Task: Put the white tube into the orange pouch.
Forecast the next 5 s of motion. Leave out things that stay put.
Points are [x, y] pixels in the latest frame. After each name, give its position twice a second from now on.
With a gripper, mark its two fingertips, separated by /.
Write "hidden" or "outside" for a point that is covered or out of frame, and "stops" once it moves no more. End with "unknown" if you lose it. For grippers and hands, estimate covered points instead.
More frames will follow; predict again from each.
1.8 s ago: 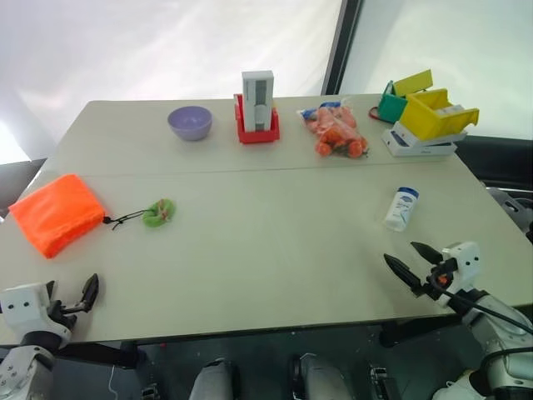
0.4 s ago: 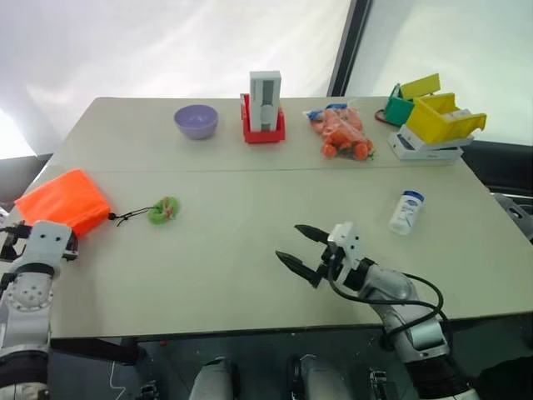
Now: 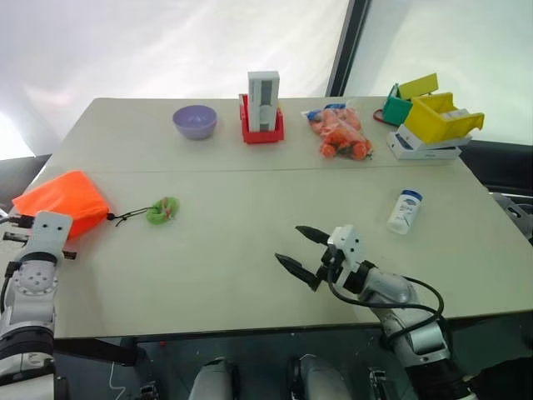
orange drawstring pouch: [62, 208] [100, 202] [239, 193] [235, 213] [233, 217] [232, 218] [230, 218] [228, 217] [226, 216] [222, 217] [209, 227]
white tube with blue cap: [405, 212] [408, 213] [406, 212] [408, 212] [406, 208] [396, 201] [344, 216] [292, 230] [257, 238] hidden [205, 249]
green plush drawstring charm: [162, 211] [166, 210] hidden [264, 196] [263, 196] [261, 197] [260, 197] [259, 197] [258, 198] [258, 198] [254, 209]
left gripper: [55, 223]/[61, 224] [112, 203]/[117, 205] [251, 175]/[254, 177] [234, 219]/[237, 222] [232, 230]/[234, 232] [232, 232]/[235, 234] [233, 230]/[235, 232] [234, 228]/[235, 230] [236, 229]/[238, 232] [234, 240]/[236, 244] [198, 249]/[200, 252]
right gripper: [275, 254]/[296, 227] [276, 248]/[297, 222] [311, 226]/[336, 207] [368, 215]/[401, 209] [386, 213]/[415, 210] [386, 212]/[408, 209] [337, 227]/[355, 218] [288, 242]/[302, 227] [251, 248]/[262, 230] [233, 241]/[242, 228] [237, 249]/[249, 224]

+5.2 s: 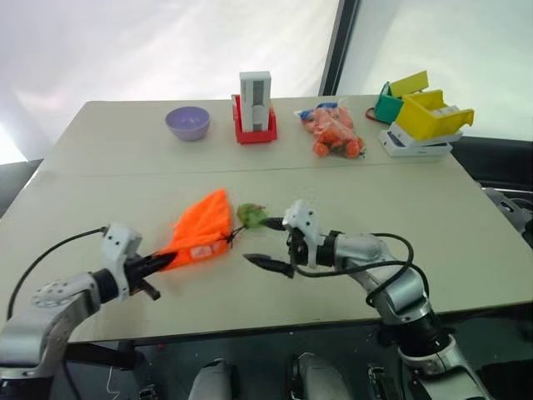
orange drawstring pouch: [202, 233] [204, 237] [210, 234] [216, 232] [218, 233] [227, 233] [227, 233] [233, 234] [223, 233] stops
green plush drawstring charm: [252, 216] [249, 219] [264, 214] [296, 201] [294, 197] [304, 196] [301, 188] [319, 200] [319, 194] [317, 193] [315, 194]
left gripper: [175, 252]/[177, 255] [179, 238]/[197, 252] [179, 220]/[198, 234] [211, 197]/[231, 216] [242, 200]/[255, 221] [234, 198]/[249, 226] [239, 201]/[257, 232] [242, 198]/[262, 230] [271, 204]/[282, 240] [271, 205]/[284, 237] [273, 202]/[288, 233]
right gripper: [243, 256]/[258, 222] [245, 228]/[263, 212] [268, 219]/[274, 213] [298, 208]/[302, 203] [297, 205]/[301, 200] [306, 204]/[309, 201] [302, 200]/[306, 198] [319, 211]/[322, 208] [319, 205]/[321, 202] [317, 203]/[321, 201] [315, 205]/[318, 202]

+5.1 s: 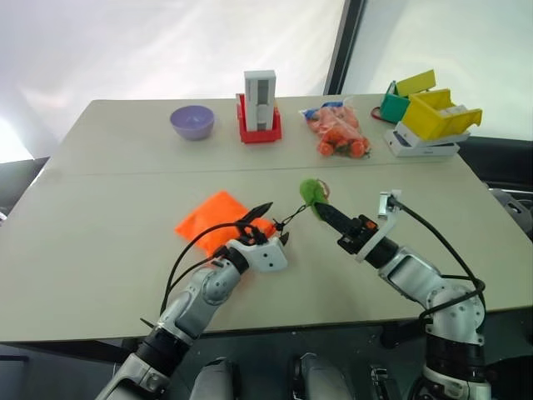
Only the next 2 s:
green plush drawstring charm: [314, 194] [313, 194] [317, 195] [322, 196] [326, 197]
left gripper: [273, 202]/[289, 233] [279, 216]/[283, 221] [270, 223]/[274, 228] [259, 232]/[263, 237] [248, 242]/[252, 247]
right gripper: [314, 205]/[317, 202] [313, 205]/[316, 202] [318, 203]/[321, 201] [324, 201]/[328, 198] [331, 198]/[334, 196]

